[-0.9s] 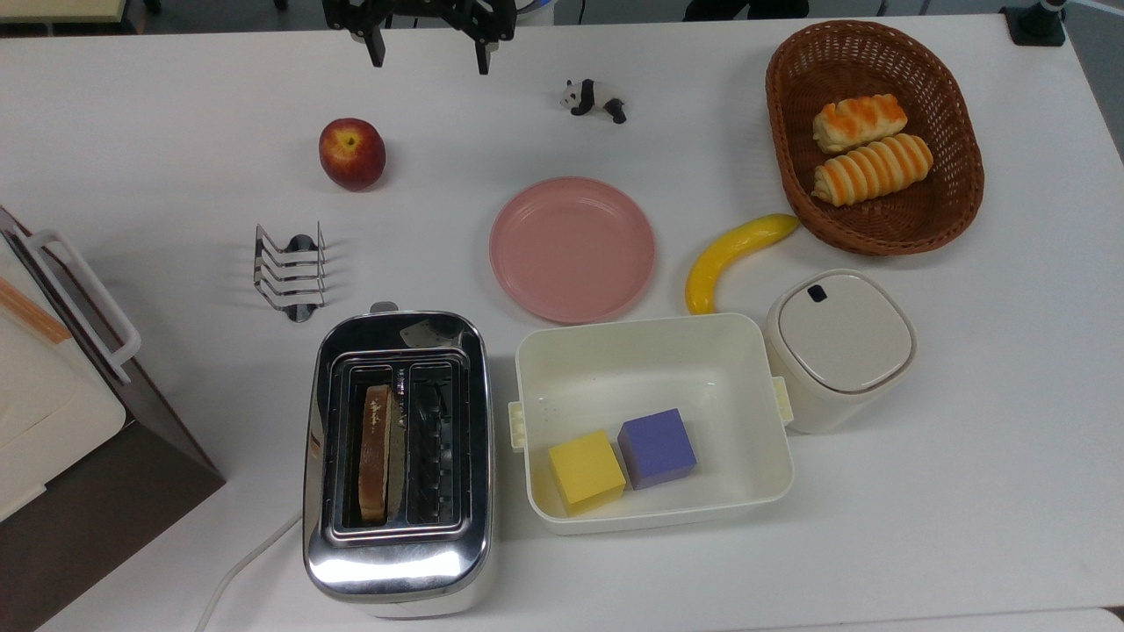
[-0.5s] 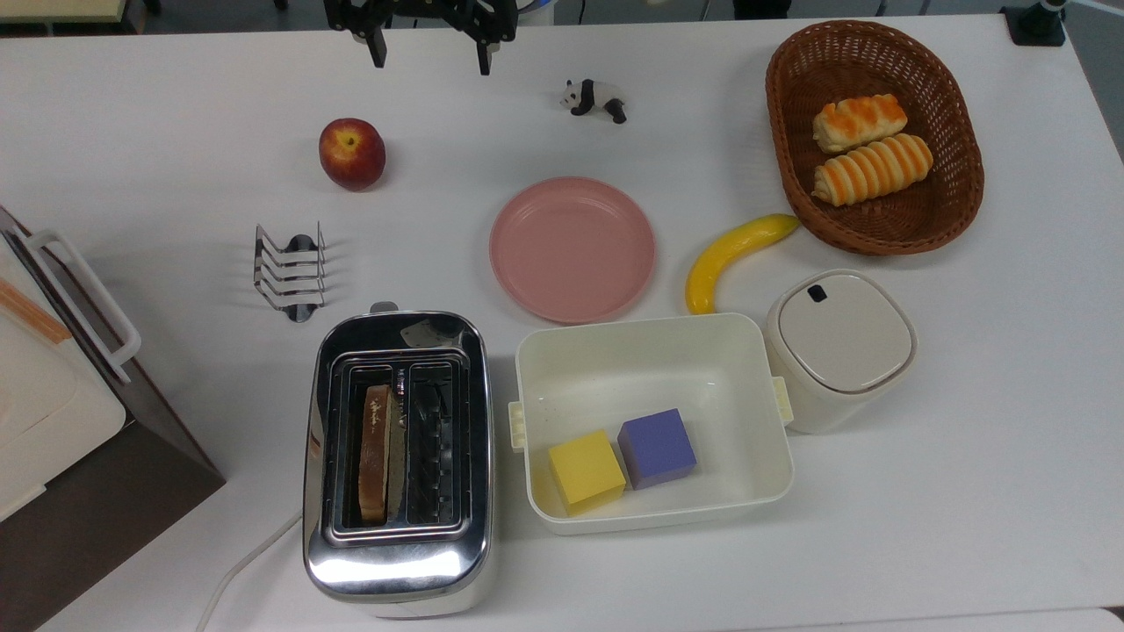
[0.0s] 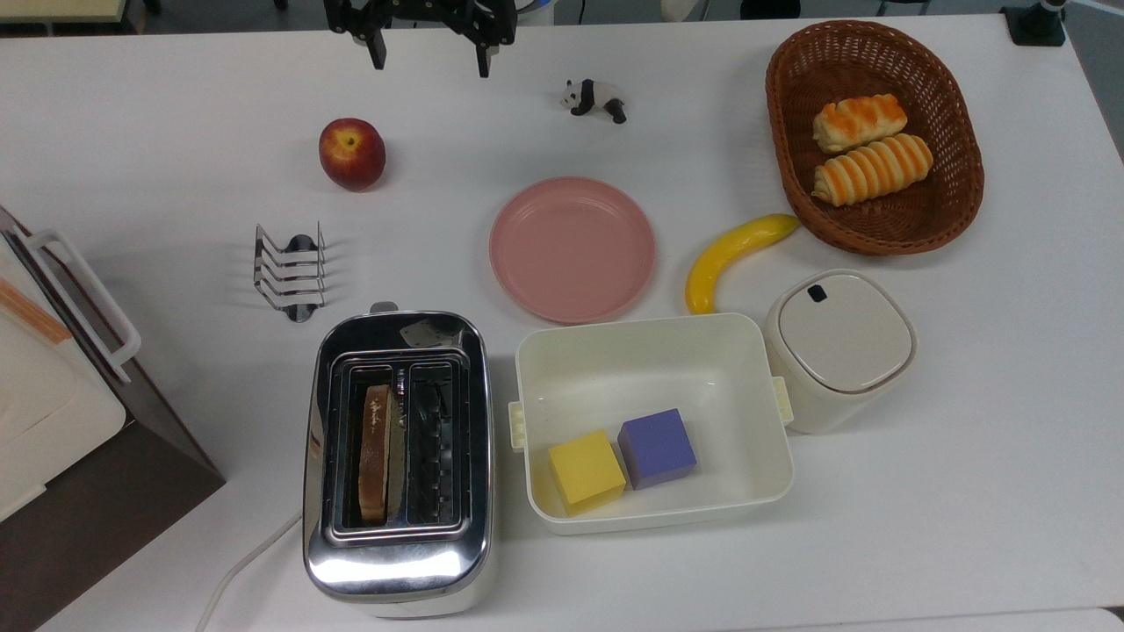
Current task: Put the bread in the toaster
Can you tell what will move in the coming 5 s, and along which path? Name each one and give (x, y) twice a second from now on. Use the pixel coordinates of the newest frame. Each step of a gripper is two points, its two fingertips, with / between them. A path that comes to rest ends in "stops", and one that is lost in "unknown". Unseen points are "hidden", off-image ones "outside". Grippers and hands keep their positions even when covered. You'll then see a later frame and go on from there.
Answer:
gripper: (385, 62)/(481, 70) (391, 80)/(486, 87) (389, 77)/(487, 85) (388, 78)/(486, 86) (381, 79)/(479, 85) (375, 95)/(471, 103) (322, 156)/(414, 166) (277, 213)/(365, 220) (267, 250)/(342, 255) (303, 259)/(315, 260) (287, 254)/(300, 254)

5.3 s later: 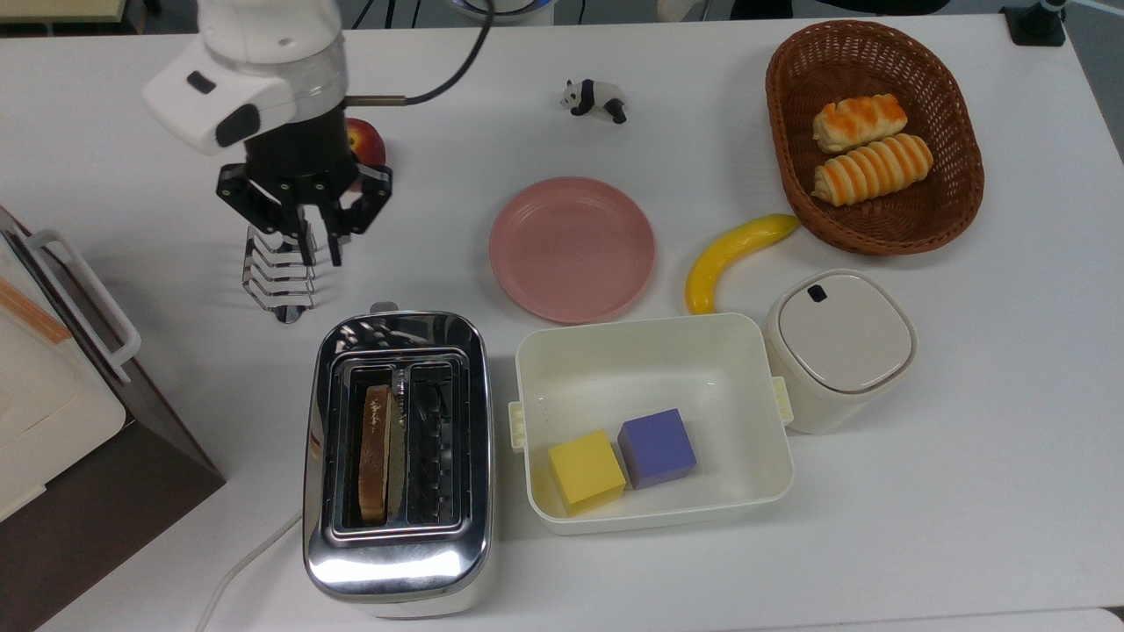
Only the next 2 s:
gripper: (310, 259)/(334, 259) (342, 343)/(374, 344) (323, 370)/(426, 374) (310, 286)/(415, 295) (328, 114)/(428, 125)

